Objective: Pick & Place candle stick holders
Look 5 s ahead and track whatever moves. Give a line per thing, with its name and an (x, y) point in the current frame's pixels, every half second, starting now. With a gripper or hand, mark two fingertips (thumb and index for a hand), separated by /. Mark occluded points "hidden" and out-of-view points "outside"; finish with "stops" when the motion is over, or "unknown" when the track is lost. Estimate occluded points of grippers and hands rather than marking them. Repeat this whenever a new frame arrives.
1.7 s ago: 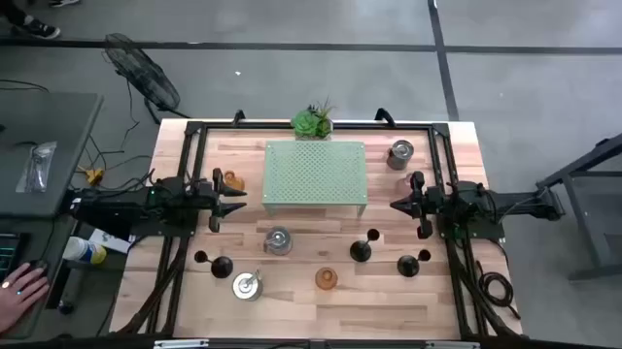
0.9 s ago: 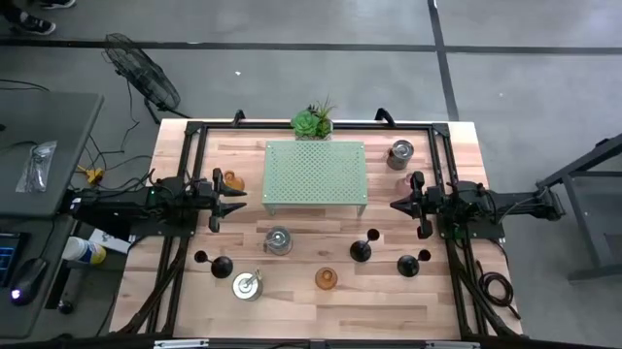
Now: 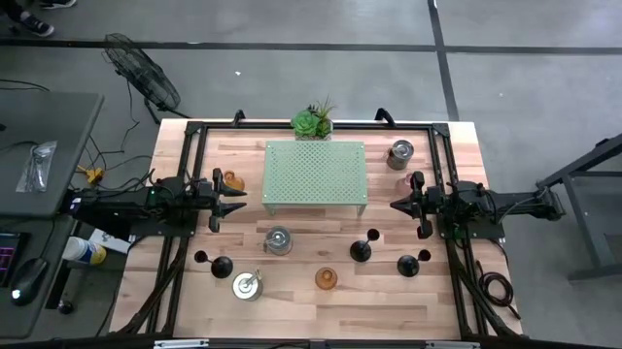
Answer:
robot's right gripper: (390, 205)/(390, 205) (390, 205)/(390, 205) (390, 205)/(390, 205) (390, 205)/(390, 205) (391, 204)/(391, 204) (395, 198)/(395, 198) (397, 171)/(397, 171) (391, 159)/(391, 159) (404, 153)/(409, 151) (396, 148)/(419, 144) (405, 152)/(417, 134)

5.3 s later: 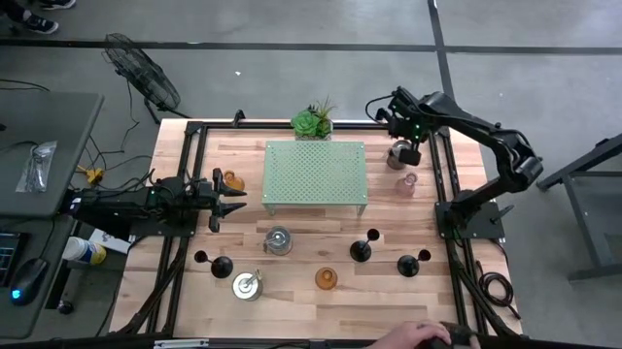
human hand: (420, 347)/(450, 343) (420, 347)/(449, 346) (422, 347)/(452, 341) (427, 347)/(456, 337) (431, 347)/(458, 336) (432, 347)/(458, 335) (432, 347)/(459, 337) (435, 347)/(461, 338) (437, 347)/(464, 338) (438, 347)/(461, 334) (433, 347)/(451, 331)
robot's right gripper: (405, 156)/(410, 135) (401, 161)/(402, 140) (400, 159)/(404, 139) (397, 158)/(404, 139) (396, 156)/(406, 139) (394, 160)/(404, 143) (395, 159)/(405, 142) (397, 155)/(408, 137) (401, 155)/(412, 138) (397, 161)/(408, 144) (392, 163)/(404, 148)

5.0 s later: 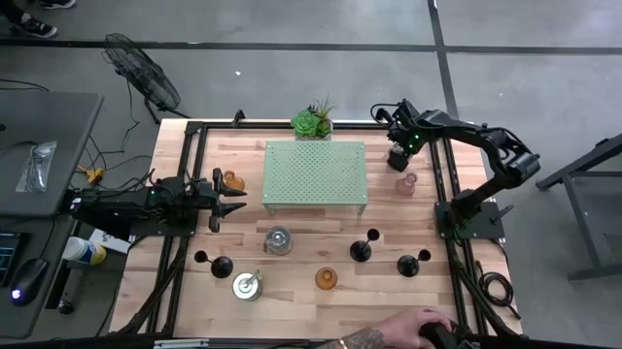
gray metal cup candle holder: (399, 153) (399, 154) (402, 155) (403, 147) (394, 136) (369, 137) (351, 143) (352, 146) stops
human hand: (433, 347)/(451, 331) (433, 347)/(450, 331) (429, 347)/(453, 336) (435, 347)/(464, 345) (437, 347)/(466, 347) outside outside outside outside outside outside
robot's right gripper: (392, 163)/(404, 148) (392, 161)/(404, 149) (393, 160)/(408, 151) (400, 148)/(418, 143) (386, 134)/(406, 133) (360, 135)/(380, 135) (341, 142)/(362, 140) (345, 145)/(366, 142) (342, 147)/(363, 143) stops

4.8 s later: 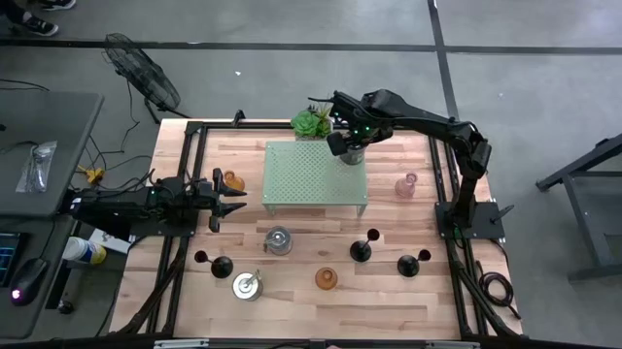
robot's right gripper: (341, 150)/(363, 143) (341, 148)/(364, 141) (342, 142)/(364, 136) (355, 146)/(376, 136) (377, 161)/(394, 142) (395, 182)/(411, 162) (410, 198)/(422, 176) (409, 204)/(417, 184) (411, 212)/(411, 190) (395, 206)/(394, 181) (391, 209)/(390, 184)

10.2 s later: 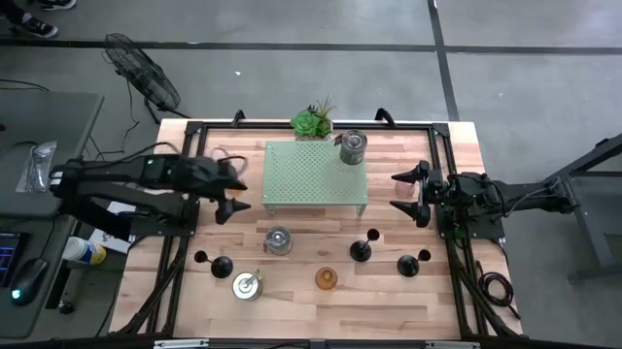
shiny silver candle holder: (248, 286) (248, 286) (248, 286) (248, 286) (248, 286) (248, 286) (248, 286) (249, 285) (254, 284) (259, 283) (264, 281)
robot's left gripper: (247, 190)/(250, 208) (246, 206)/(255, 221) (241, 226)/(254, 241) (249, 250)/(255, 268) (242, 264)/(234, 289) (241, 268)/(228, 295) (246, 268)/(234, 294) (253, 265)/(243, 292) (258, 270)/(250, 297) (263, 267)/(258, 294) (262, 266)/(264, 292)

